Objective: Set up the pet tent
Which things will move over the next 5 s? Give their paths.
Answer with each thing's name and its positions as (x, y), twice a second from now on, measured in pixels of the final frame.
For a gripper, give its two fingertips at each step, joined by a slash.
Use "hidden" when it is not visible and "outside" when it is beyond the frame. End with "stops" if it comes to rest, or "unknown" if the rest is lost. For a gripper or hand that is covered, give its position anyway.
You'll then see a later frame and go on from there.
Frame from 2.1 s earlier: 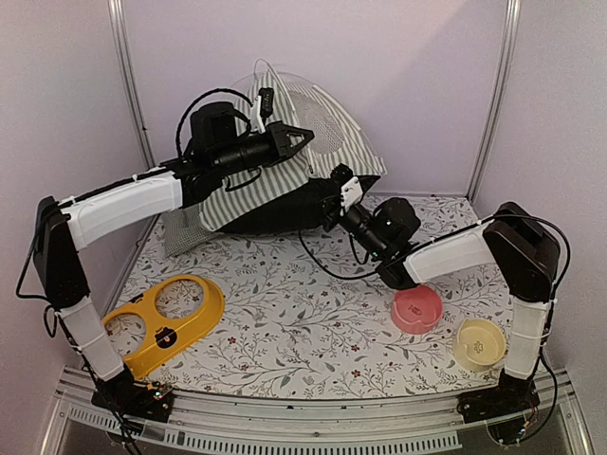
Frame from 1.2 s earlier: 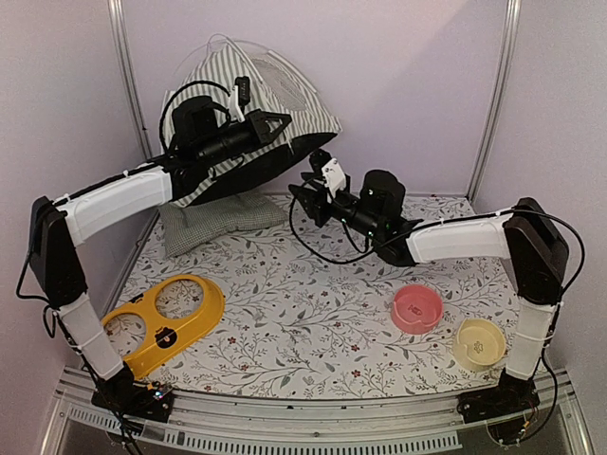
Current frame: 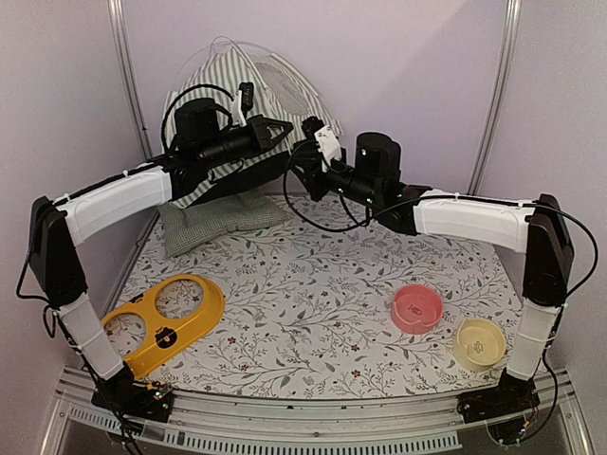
striped pet tent: (247, 128) (243, 136) (240, 144) (239, 146) (239, 146) (240, 144) (241, 145) (242, 145) stops
robot's left gripper: (290, 127)/(290, 127) (287, 127)/(287, 127) (276, 139)/(281, 136) (263, 147)/(268, 143) (260, 147)/(264, 144) stops
robot's right gripper: (287, 163)/(294, 157) (286, 159)/(287, 158) (279, 156)/(280, 155) (273, 164)/(274, 163) (271, 164)/(272, 163) (267, 164)/(268, 164) (272, 187)/(285, 175) (273, 164)/(293, 146) (262, 161)/(281, 144) (262, 154)/(269, 148) (266, 169)/(268, 168)

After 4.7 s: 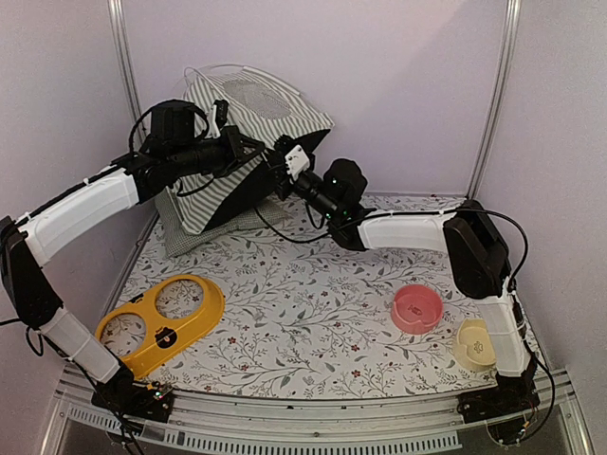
striped pet tent: (243, 145) (247, 146) (248, 146) (248, 148) (255, 152) stops
robot's left gripper: (262, 147)/(262, 147) (257, 146)/(257, 146) (249, 148)/(249, 148) (241, 144)/(241, 144) (235, 140)/(235, 140) (246, 139)/(246, 139) (250, 136)/(250, 136) stops
robot's right gripper: (263, 154)/(264, 153) (270, 168)/(272, 166) (267, 178)/(268, 176) (262, 180)/(264, 179) (262, 185)/(264, 183) stops

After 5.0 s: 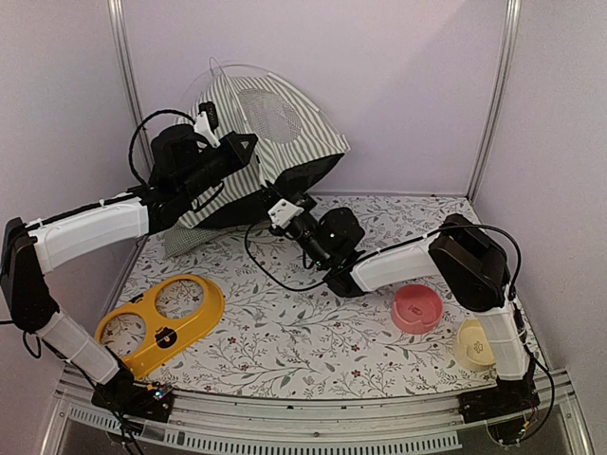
striped pet tent: (257, 152) (257, 152) (256, 151) (256, 151) (255, 151) (255, 151) (251, 151) (249, 150) (249, 150) (247, 150) (242, 153)
robot's left gripper: (252, 136)/(252, 136) (251, 139)/(251, 139) (250, 141)/(250, 141) (249, 143)/(249, 143) (248, 143)/(248, 143) (246, 144)/(246, 144) (244, 144)/(244, 144) (244, 146)/(244, 146) (245, 153)/(245, 153) (243, 154)/(243, 154) (237, 156)/(240, 154)
robot's right gripper: (262, 188)/(264, 187) (261, 189)/(263, 188) (262, 189)/(263, 187) (261, 190)/(263, 188) (259, 189)/(261, 187) (258, 188)/(260, 186) (256, 186)/(258, 184) (255, 184)/(257, 182) (254, 182)/(255, 180) stops

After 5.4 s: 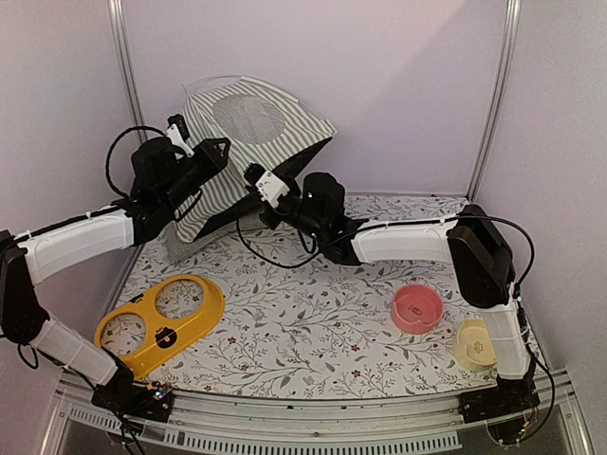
striped pet tent: (242, 154) (243, 154) (244, 154) (246, 155) (250, 156) (254, 158) (262, 160) (271, 172) (300, 203) (312, 196) (323, 189)
robot's left gripper: (220, 148)/(228, 142) (223, 150)/(228, 145) (230, 150)/(230, 150) (235, 162)/(235, 162) (241, 162)/(241, 162) (245, 168)/(245, 168) (265, 182)/(265, 182) (287, 202)/(298, 200) (256, 165)/(276, 161) (202, 196)/(216, 190) (315, 250)/(330, 252)
robot's right gripper: (250, 186)/(252, 184) (251, 188)/(252, 187) (251, 189)/(252, 188) (253, 200)/(254, 199) (254, 206)/(266, 192) (256, 208)/(266, 199) (263, 211)/(269, 206) (290, 225)/(305, 213) (349, 220)/(372, 211) (347, 227)/(370, 218) (409, 178)/(429, 179)

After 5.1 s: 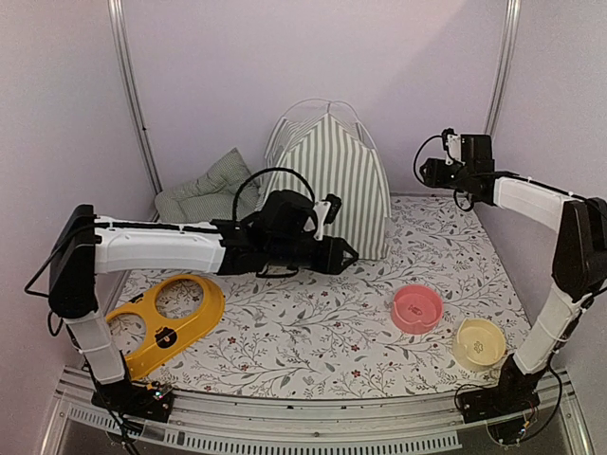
striped pet tent: (326, 187) (339, 190) (361, 196) (386, 202) (381, 203) (380, 202) (384, 201) (385, 201) (384, 201) (366, 198) (319, 205)
robot's left gripper: (340, 254)/(355, 256) (230, 174)/(246, 167) (326, 213)/(341, 211) (296, 186)/(313, 182) (304, 180)/(318, 181) (320, 162)/(327, 164) (327, 197)/(327, 197) (319, 150)/(332, 155) (320, 171)/(329, 176) (321, 184)/(321, 184) (367, 220)/(367, 220)
robot's right gripper: (419, 169)/(439, 171) (407, 174)/(429, 174) (414, 177)/(437, 178) (398, 190)/(421, 190) (387, 202)/(410, 201) (394, 197)/(403, 196) (402, 189)/(415, 187) (399, 187)/(414, 186) (397, 190)/(412, 188) (402, 190)/(418, 187) (394, 161)/(415, 157)

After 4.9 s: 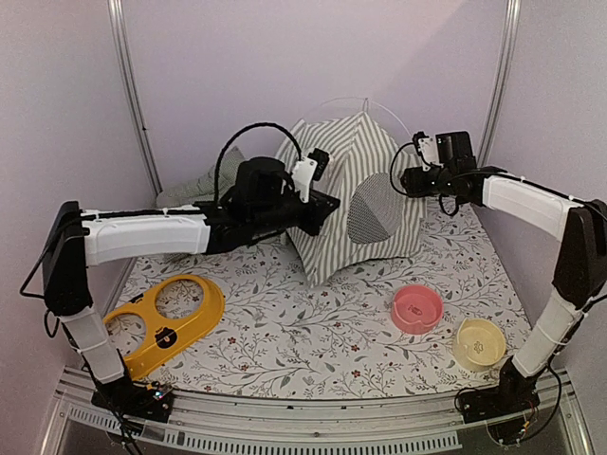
striped pet tent: (350, 196) (328, 209) (339, 210) (343, 209) (348, 207) (361, 205) (377, 205) stops
green checked cushion: (216, 209) (216, 209) (216, 209) (216, 209) (216, 209) (216, 209) (215, 207) (213, 202) (224, 212) (284, 277) (297, 324)
robot's left gripper: (338, 204)/(338, 204) (410, 210)/(422, 214) (376, 198)/(398, 210) (291, 190)/(315, 193) (253, 200)/(277, 199) (203, 200)/(229, 193) (203, 214)/(230, 205) (219, 218)/(219, 218) (217, 177)/(217, 177) (266, 281)/(275, 282) (217, 303)/(245, 300)
robot's right gripper: (403, 180)/(423, 176) (402, 148)/(425, 145) (418, 156)/(441, 152) (394, 172)/(410, 161) (397, 193)/(397, 193) (430, 194)/(431, 193) (418, 197)/(439, 191) (429, 165)/(454, 159) (363, 195)/(385, 186) (351, 245)/(372, 239) (355, 303)/(377, 300)

